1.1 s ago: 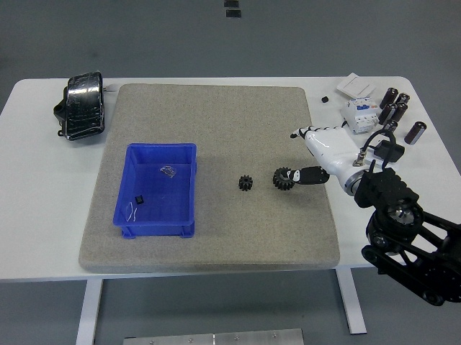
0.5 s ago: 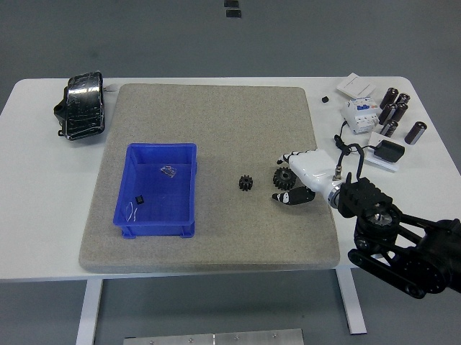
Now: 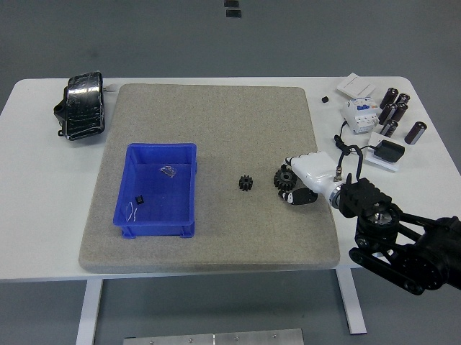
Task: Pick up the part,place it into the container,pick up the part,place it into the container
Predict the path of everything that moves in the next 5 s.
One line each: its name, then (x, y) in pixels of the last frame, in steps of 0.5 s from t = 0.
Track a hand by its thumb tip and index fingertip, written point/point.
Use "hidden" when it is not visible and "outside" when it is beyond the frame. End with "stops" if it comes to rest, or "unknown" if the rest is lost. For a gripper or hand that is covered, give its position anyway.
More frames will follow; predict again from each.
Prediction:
large black gear: (285, 179) (283, 182) (257, 178) (183, 182) (158, 195) (152, 207) (145, 212) stops
white and black robot hand: (279, 193)/(284, 167) (279, 194)/(282, 170) (251, 190)/(255, 166) (179, 198)/(178, 170) (158, 208)/(152, 175) (163, 206)/(155, 160) (188, 171)/(193, 123) (243, 179)/(248, 144) (238, 199)/(239, 168) (236, 200)/(239, 174) (237, 198)/(241, 175)

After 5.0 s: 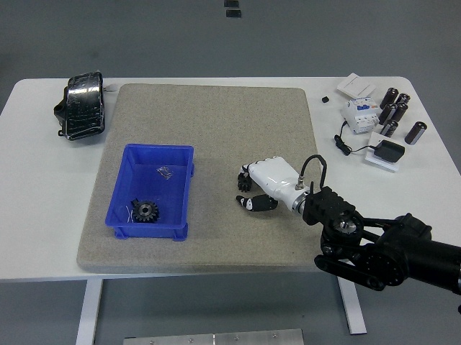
small black gear: (244, 184) (246, 183) (245, 183) (178, 171) (151, 190) (161, 221) stops
white and black robot hand: (237, 198)/(241, 175) (244, 193)/(242, 174) (243, 192)/(241, 173) (178, 181)/(172, 160) (156, 206)/(143, 183) (159, 218)/(145, 185) (174, 145)/(177, 109) (237, 145)/(244, 120) (265, 148)/(271, 129) (305, 138)/(300, 122) (341, 134)/(325, 113)

